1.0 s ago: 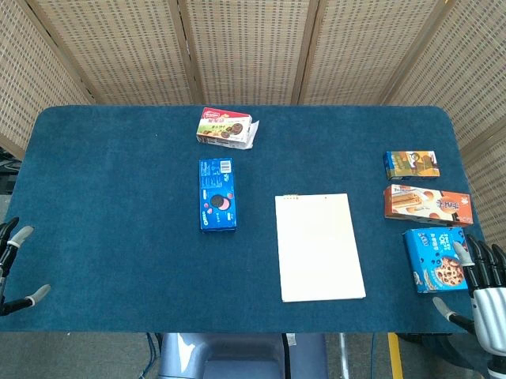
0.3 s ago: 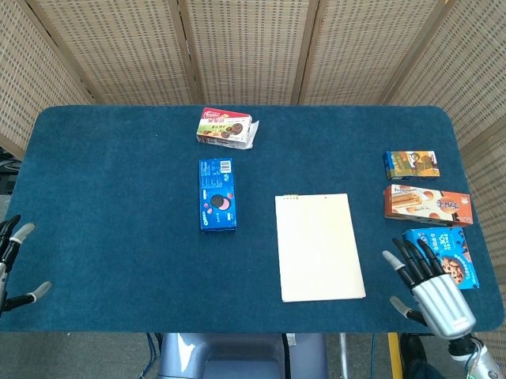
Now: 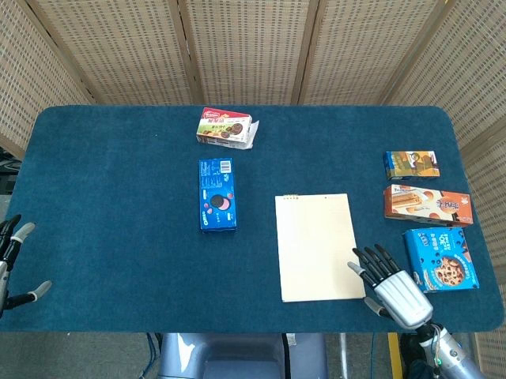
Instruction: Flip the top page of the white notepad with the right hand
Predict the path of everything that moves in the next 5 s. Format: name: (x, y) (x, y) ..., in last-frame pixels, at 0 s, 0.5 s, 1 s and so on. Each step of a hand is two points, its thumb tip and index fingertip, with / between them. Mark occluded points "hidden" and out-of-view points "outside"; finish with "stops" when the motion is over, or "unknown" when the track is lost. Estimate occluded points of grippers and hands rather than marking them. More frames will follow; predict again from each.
white notepad: (319, 247) (319, 247) (319, 247) (316, 243) (309, 234) (305, 229) (309, 235) (320, 252) (326, 262) (329, 261) (334, 246)
left robot hand: (51, 283)/(34, 224) (53, 283)/(37, 226) (53, 283)/(37, 226) (54, 283)/(39, 225) (54, 283)/(40, 225) (54, 282)/(40, 224) (54, 281)/(40, 224) (56, 282)/(42, 225) (57, 283)/(44, 226) (58, 280)/(45, 223) (59, 275)/(47, 218)
right robot hand: (365, 298)/(349, 264) (354, 301)/(334, 269) (352, 299)/(333, 268) (348, 292)/(331, 261) (343, 277)/(326, 243) (336, 262)/(322, 231) (337, 266)/(329, 246) (350, 282)/(341, 264) (353, 281)/(345, 267) (359, 234)/(356, 222) (375, 197)/(378, 171)

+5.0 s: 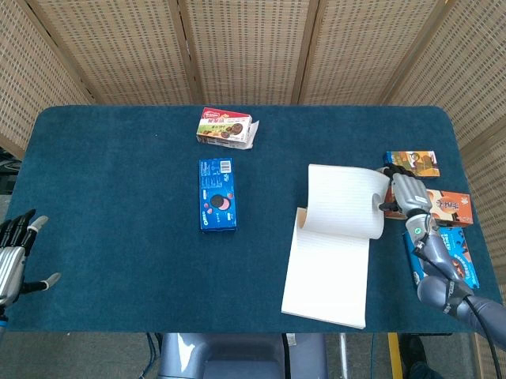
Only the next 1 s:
white notepad: (334, 246) (336, 219) (333, 223)
right robot hand: (375, 197)/(378, 171) (405, 174)/(432, 125) (410, 177)/(437, 123)

